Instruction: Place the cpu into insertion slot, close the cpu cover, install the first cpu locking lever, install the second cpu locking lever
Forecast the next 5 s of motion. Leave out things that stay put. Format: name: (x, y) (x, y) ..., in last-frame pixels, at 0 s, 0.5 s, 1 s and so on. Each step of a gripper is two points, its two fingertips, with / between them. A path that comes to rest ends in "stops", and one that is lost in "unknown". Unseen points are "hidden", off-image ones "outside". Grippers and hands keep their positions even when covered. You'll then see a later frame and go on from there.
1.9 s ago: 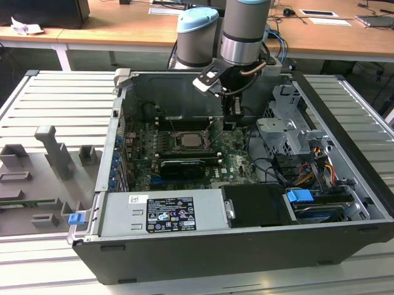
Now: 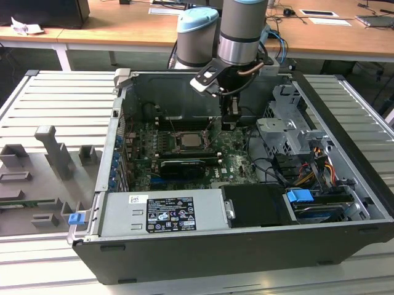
metal cpu socket cover: (213, 132) (212, 132) (212, 131) (211, 131) (208, 130) (207, 130) (205, 129) (202, 132) (196, 136) (192, 140) (192, 140)
gripper: (225, 131)/(225, 131) (224, 131)/(224, 131) (223, 131)/(223, 131) (222, 131)/(222, 131) (220, 131)/(220, 131) (216, 131)/(216, 131) (215, 131)/(215, 131) (213, 132)/(213, 131) (211, 132)/(211, 132) (208, 133)/(208, 133) (206, 134)/(206, 134)

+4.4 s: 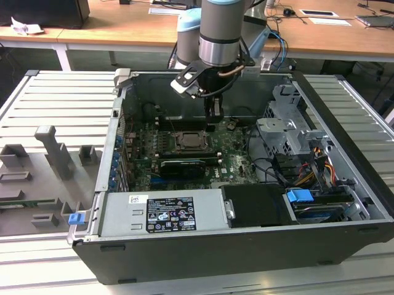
gripper: (209, 133)/(209, 133) (207, 134)/(207, 134) (205, 135)/(205, 135) (202, 137)/(202, 137) (198, 139)/(198, 139) (197, 139)/(197, 139) (196, 139)/(196, 139) (195, 139)/(195, 139) stops

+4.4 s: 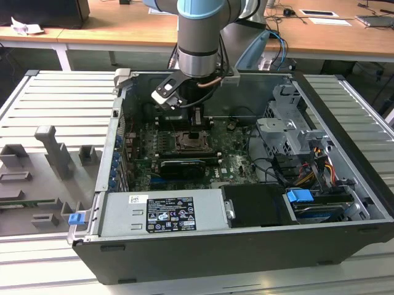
gripper: (194, 139)/(194, 139) (193, 140)/(193, 139) (191, 140)/(191, 139) (191, 138)/(191, 138) (192, 137)/(192, 137) (192, 135)/(192, 135) (192, 132)/(192, 132) (192, 128)/(192, 128) stops

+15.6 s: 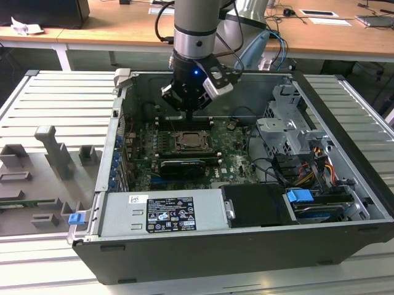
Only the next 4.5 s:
gripper: (188, 124)/(188, 124) (188, 124)/(188, 124) (187, 124)/(187, 124) (183, 124)/(182, 124) (181, 125)/(181, 125) (177, 125)/(176, 125) (173, 125)/(173, 125) (168, 126)/(167, 126) (166, 126)/(165, 126) (164, 125)/(164, 125)

